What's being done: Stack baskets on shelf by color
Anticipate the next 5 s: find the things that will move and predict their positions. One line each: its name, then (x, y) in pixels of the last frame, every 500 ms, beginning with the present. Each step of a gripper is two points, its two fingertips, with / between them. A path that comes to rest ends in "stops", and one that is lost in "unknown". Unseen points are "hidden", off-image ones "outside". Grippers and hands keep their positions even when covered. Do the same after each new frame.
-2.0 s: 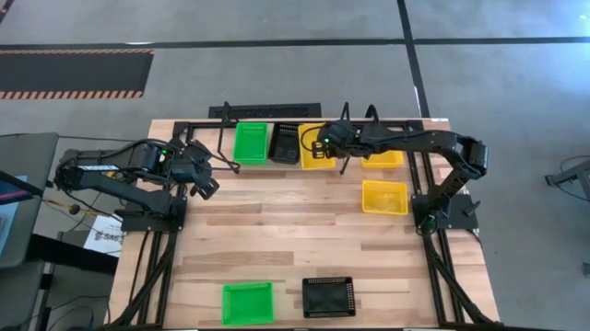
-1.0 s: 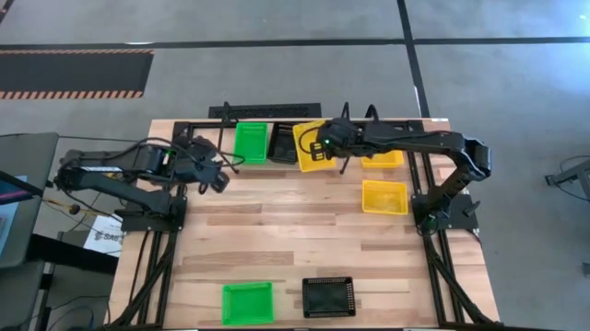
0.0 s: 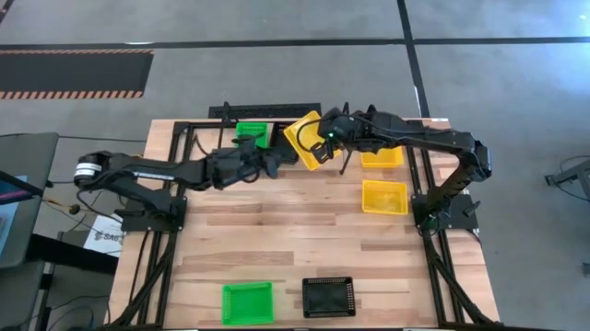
yellow plastic basket: (313, 141) (310, 139) (308, 138) (303, 147) (310, 151) (334, 153) (330, 143) (328, 148) (326, 144) (325, 140) (323, 138)
robot's left gripper: (284, 147)/(290, 150) (290, 135)/(296, 137) (295, 131)/(295, 131) (295, 133)/(295, 133) (291, 122)/(291, 122) (319, 140)/(319, 140) (315, 132)/(315, 132) (313, 139)/(313, 139) (314, 142)/(314, 142) (308, 131)/(308, 131) (310, 126)/(310, 126)
robot's right gripper: (326, 134)/(326, 134) (319, 137)/(319, 137) (335, 132)/(337, 130) (382, 111)/(388, 107) (406, 117)/(411, 113) (437, 111)/(442, 107) (457, 111)/(462, 107) stops

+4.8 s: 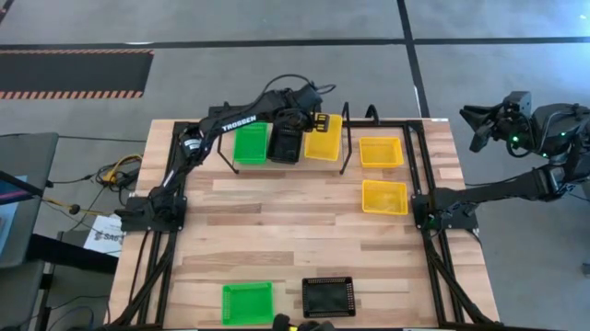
yellow plastic basket: (324, 137) (323, 140) (324, 144) (322, 149) (322, 145) stops
robot's left gripper: (311, 127)/(311, 127) (310, 129)/(310, 129) (311, 134)/(311, 134) (310, 139)/(310, 139) (310, 136)/(310, 136) (311, 132)/(314, 133) (312, 128)/(315, 129) (291, 126)/(292, 126) (264, 142)/(264, 142) (223, 147)/(223, 147) (216, 158)/(216, 158)
robot's right gripper: (457, 110)/(462, 107) (456, 110)/(461, 107) (454, 111)/(459, 107) (454, 111)/(459, 107) (454, 111)/(459, 107) (454, 111)/(459, 108) (452, 116)/(457, 112) (427, 139)/(427, 139) (375, 163)/(375, 163) (326, 175)/(326, 175) (304, 149)/(304, 148)

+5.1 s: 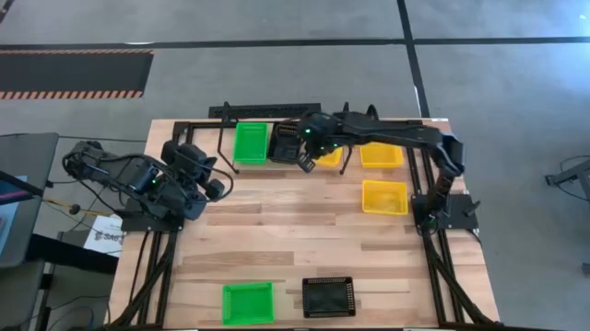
robot's left gripper: (216, 159)/(216, 159) (214, 157)/(214, 157) (214, 155)/(214, 155) (214, 155)/(214, 155) (214, 155)/(214, 155) (214, 158)/(214, 158) (229, 166)/(229, 166) (311, 190)/(312, 192) (347, 204)/(347, 204) (281, 156)/(281, 156) (217, 155)/(217, 155)
robot's right gripper: (305, 151)/(305, 151) (313, 146)/(313, 146) (315, 154)/(315, 154) (308, 154)/(308, 154) (306, 161)/(306, 161) (300, 160)/(300, 160) (345, 151)/(345, 151) (385, 169)/(385, 169) (403, 166)/(403, 166) (397, 188)/(397, 188) (392, 188)/(393, 187)

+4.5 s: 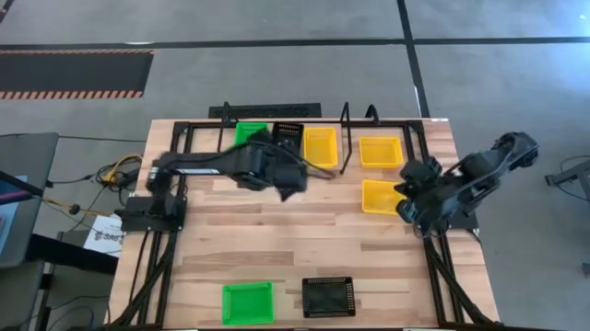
yellow plastic basket: (384, 197) (384, 197) (384, 197) (384, 197) (384, 197) (383, 201) (357, 201) (339, 210) (321, 219) (312, 222) (310, 221)
robot's left gripper: (281, 156)/(281, 156) (217, 155)/(217, 155) (218, 178)/(218, 178) (226, 181)/(226, 181) (226, 181)/(226, 181) (227, 181)/(227, 181) (226, 181)/(226, 181) (226, 181)/(226, 181) (227, 182)/(227, 182) (227, 183)/(227, 183) (235, 189)/(235, 189)
robot's right gripper: (397, 188)/(397, 188) (392, 188)/(393, 187) (376, 186)/(378, 184) (372, 187)/(376, 179) (384, 189)/(389, 181) (380, 192)/(383, 186) (358, 190)/(359, 189) (323, 203)/(323, 202) (321, 214)/(321, 212) (316, 210)/(318, 202) (344, 188)/(347, 180)

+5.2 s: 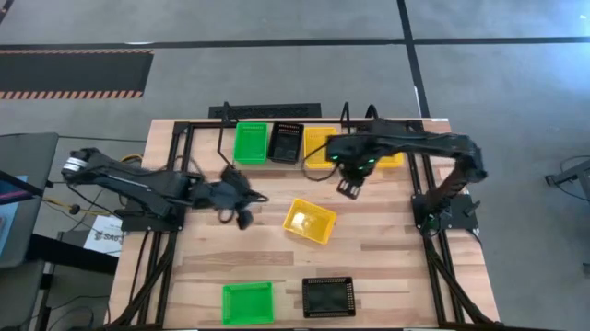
yellow plastic basket: (310, 221) (310, 221) (310, 221) (310, 221) (310, 221) (310, 221) (309, 222) (309, 222) (309, 226) (336, 202) (331, 177)
robot's left gripper: (260, 195)/(260, 195) (303, 192)/(304, 196) (313, 199)/(312, 207) (309, 200)/(308, 208) (309, 197)/(308, 205) (307, 201)/(305, 208) (305, 201)/(303, 208) (307, 205)/(305, 212) (311, 215)/(311, 215) (332, 191)/(332, 191) (320, 138)/(320, 138)
robot's right gripper: (351, 179)/(355, 172) (387, 173)/(390, 167) (407, 175)/(407, 168) (414, 186)/(412, 178) (414, 187)/(412, 179) (414, 187)/(412, 179) (414, 186)/(411, 178) (413, 186)/(411, 179) (413, 186)/(411, 179) (414, 187)/(412, 179) (414, 167)/(414, 166)

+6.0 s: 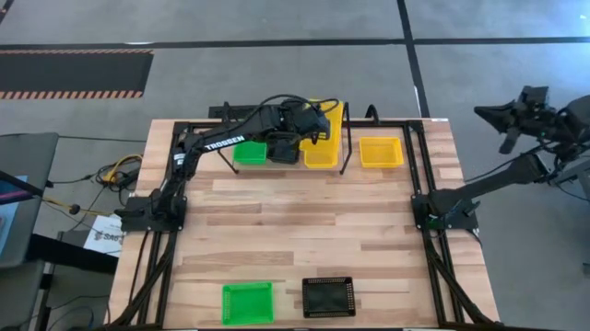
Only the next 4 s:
yellow plastic basket: (322, 127) (326, 138) (326, 143) (325, 144) (324, 143) (323, 145) (320, 150) stops
robot's left gripper: (306, 126)/(306, 126) (310, 140)/(310, 140) (310, 141)/(310, 141) (312, 146)/(312, 146) (311, 143)/(311, 143) (307, 146)/(307, 146) stops
robot's right gripper: (472, 110)/(472, 110) (487, 113)/(487, 113) (486, 118)/(486, 117) stops

